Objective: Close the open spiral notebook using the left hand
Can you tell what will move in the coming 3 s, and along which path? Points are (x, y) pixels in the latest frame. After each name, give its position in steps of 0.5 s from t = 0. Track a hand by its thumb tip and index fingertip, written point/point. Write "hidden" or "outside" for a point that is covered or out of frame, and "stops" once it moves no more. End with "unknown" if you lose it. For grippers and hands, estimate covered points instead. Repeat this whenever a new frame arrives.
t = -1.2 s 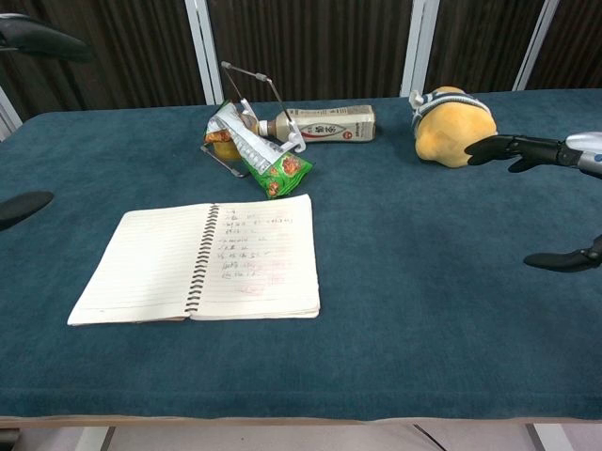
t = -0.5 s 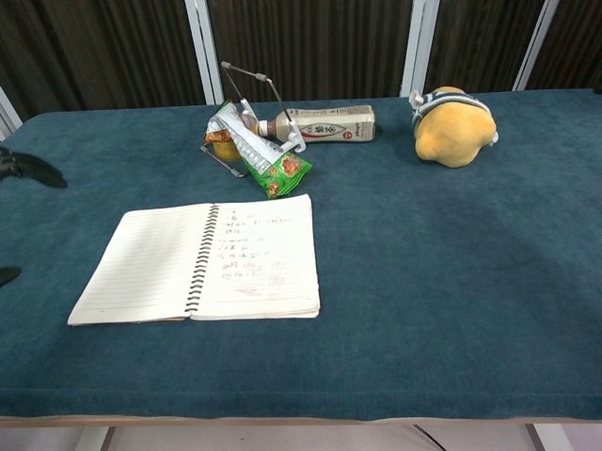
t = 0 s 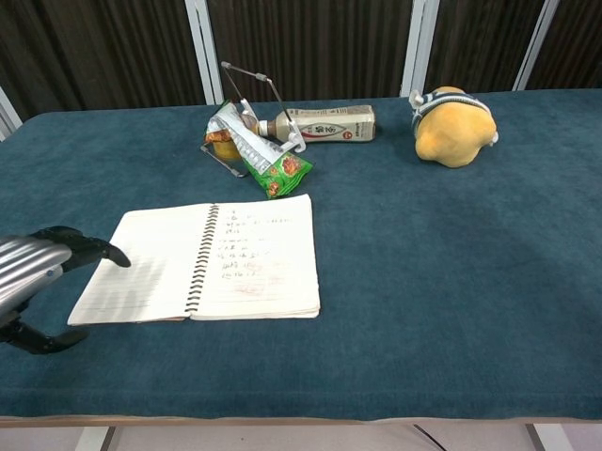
spiral notebook: (202, 260) (203, 259) (204, 255) (207, 250) (223, 248) (251, 251) (268, 258)
left robot hand: (88, 333)/(130, 265) (115, 328)/(150, 269) (123, 310)/(146, 273) (122, 272)/(138, 257) (154, 240)/(167, 236) (216, 238)/(240, 198) (249, 241)/(292, 137)

